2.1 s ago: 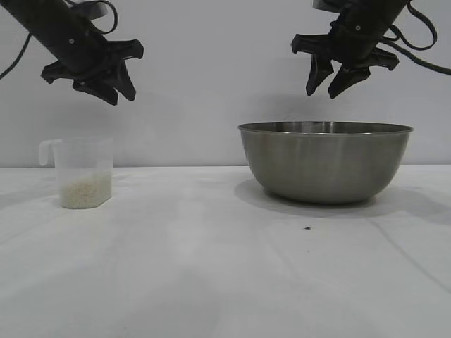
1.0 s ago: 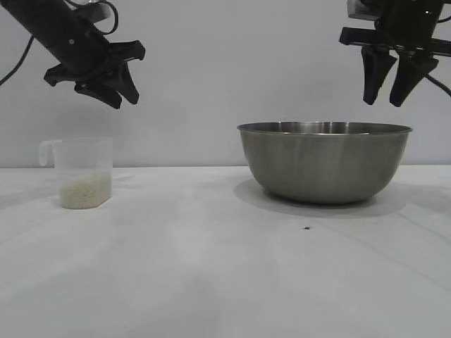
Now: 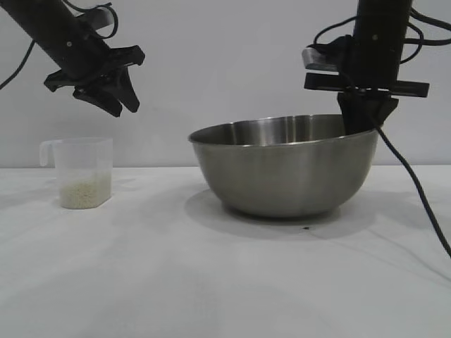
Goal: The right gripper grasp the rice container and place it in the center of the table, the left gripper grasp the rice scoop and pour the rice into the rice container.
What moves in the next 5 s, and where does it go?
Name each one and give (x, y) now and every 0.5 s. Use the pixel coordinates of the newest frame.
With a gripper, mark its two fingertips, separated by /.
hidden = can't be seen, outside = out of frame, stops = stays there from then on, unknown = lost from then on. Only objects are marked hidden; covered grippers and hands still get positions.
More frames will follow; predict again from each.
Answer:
stainless steel bowl: (285, 165) (244, 192) stops
left gripper: (118, 115)/(135, 111) (119, 113)/(137, 108) (119, 108)/(137, 103) (118, 95)/(136, 90) (112, 92)/(130, 86) (88, 92)/(105, 80) (53, 104)/(64, 77) (19, 119)/(25, 77) (25, 177)/(32, 153) (58, 178)/(56, 169) (79, 167)/(74, 161)
right gripper: (357, 146)/(366, 148) (328, 164)/(340, 166) (299, 133)/(340, 131) (304, 87)/(356, 87) outside outside outside outside outside outside outside

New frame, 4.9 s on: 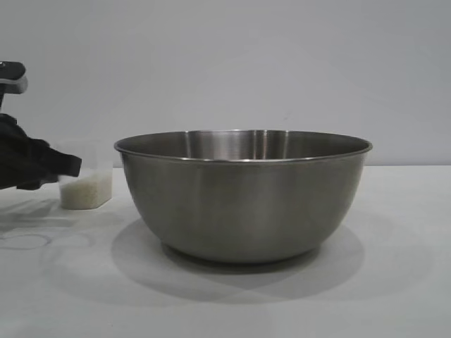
clear plastic measuring cup: (82, 173) (83, 170) (102, 131) (152, 63) (188, 92) (208, 63) (209, 56) (202, 22) (210, 64) (217, 33) (125, 30)
left gripper: (78, 168)/(73, 162) (82, 156)/(79, 153) (97, 114)/(95, 109) (148, 27)/(144, 15) (193, 51)/(204, 42) (214, 18)/(231, 11) (222, 11)/(240, 6) outside (221, 16)/(238, 11) (201, 13)/(208, 3) (95, 15)/(103, 4)

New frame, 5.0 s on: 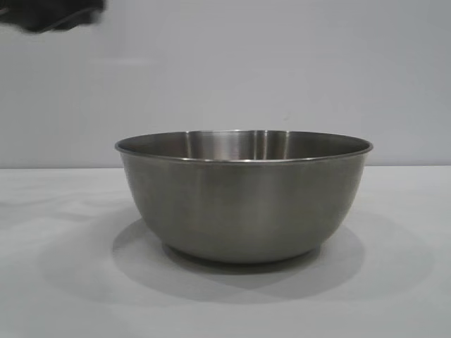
clear plastic measuring cup: (125, 30) (49, 123) (41, 163) (36, 191) stops
left gripper: (95, 15)/(103, 4) (14, 108)/(24, 87) (7, 145)/(13, 123) (0, 173)/(4, 150) outside outside outside outside outside outside outside

